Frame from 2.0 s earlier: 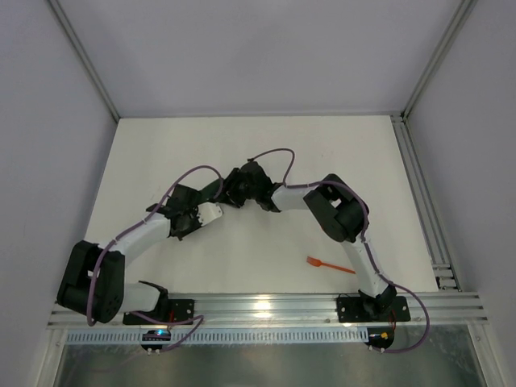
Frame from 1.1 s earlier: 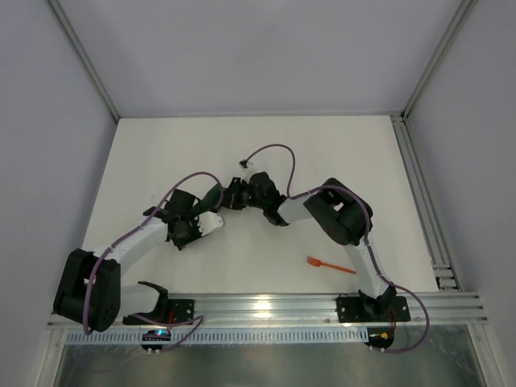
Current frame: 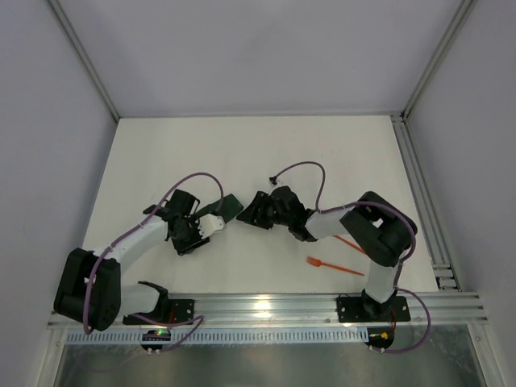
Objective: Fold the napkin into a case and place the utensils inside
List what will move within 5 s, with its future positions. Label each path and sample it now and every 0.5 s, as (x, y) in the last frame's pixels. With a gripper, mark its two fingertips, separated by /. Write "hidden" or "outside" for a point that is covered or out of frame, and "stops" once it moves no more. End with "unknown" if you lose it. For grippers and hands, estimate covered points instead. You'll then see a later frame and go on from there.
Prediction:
orange plastic fork: (335, 266) (335, 266) (335, 266) (335, 266) (335, 266) (335, 266) (334, 266) (329, 269) (322, 268) (263, 203) (220, 200)
robot's left gripper: (188, 244)/(191, 252) (191, 241)/(194, 250) (184, 243)/(186, 246) (182, 237)/(187, 245) (170, 213)/(181, 221) (152, 213)/(169, 220) (151, 213)/(167, 219) (153, 212)/(168, 218) (153, 213)/(168, 218) (154, 211)/(168, 216) (161, 220)/(170, 224)
robot's right gripper: (238, 217)/(245, 220) (223, 198)/(223, 198) (231, 209)/(231, 209) (237, 197)/(242, 197) (302, 180)/(328, 172) (322, 242)/(337, 237) (327, 271)/(346, 262) (319, 267)/(332, 261) (317, 260)/(318, 260) (263, 181)/(263, 181) (228, 196)/(228, 196)

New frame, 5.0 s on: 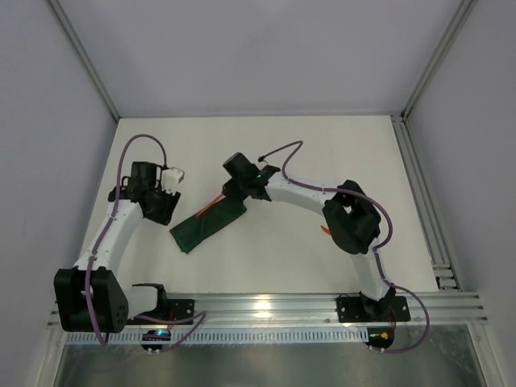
orange plastic fork: (219, 199) (227, 203) (230, 203) (225, 203) (218, 210) (211, 215) stops
robot's left gripper: (161, 216)/(170, 220) (164, 226)/(172, 230) (170, 229)/(177, 232) (175, 232)/(178, 234) (178, 232)/(180, 234) (178, 232)/(181, 233) (178, 231)/(180, 233) (174, 229)/(178, 231) (171, 225)/(177, 228) stops
robot's right gripper: (226, 193)/(226, 193) (236, 200)/(236, 200) (238, 201)/(238, 201) (232, 201)/(232, 201) (222, 206)/(222, 206) (215, 213)/(215, 213) (214, 208)/(222, 215) (235, 199)/(256, 197) (330, 236)/(341, 222) (345, 251)/(354, 238) (349, 245)/(349, 245)

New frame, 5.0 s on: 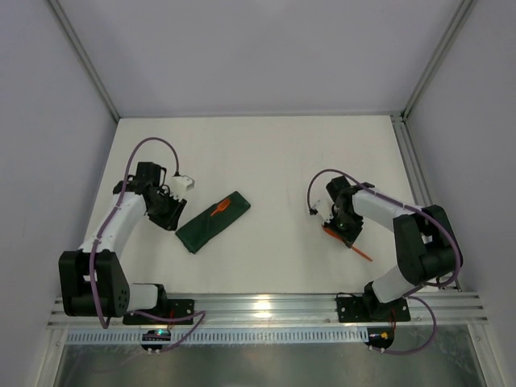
orange plastic knife: (347, 244) (308, 197) (246, 186) (230, 195) (235, 207) (227, 213) (217, 221) (212, 225) stops
robot's left gripper: (171, 225)/(176, 228) (168, 225)/(174, 229) (169, 228)/(175, 232) (172, 234)/(178, 238) (174, 238)/(179, 241) (176, 241)/(180, 244) (178, 241)/(182, 243) (178, 240)/(182, 242) (176, 239)/(180, 241) (163, 221)/(175, 229) (135, 217)/(159, 222)
robot's right gripper: (349, 245)/(349, 245) (318, 196)/(318, 196) (235, 188)/(235, 188) (232, 200)/(232, 200) (233, 210)/(233, 210) (222, 219)/(222, 219) (213, 225)/(213, 225) (210, 228)/(211, 229) (211, 222)/(219, 228) (247, 193)/(265, 202) (349, 179)/(375, 192)

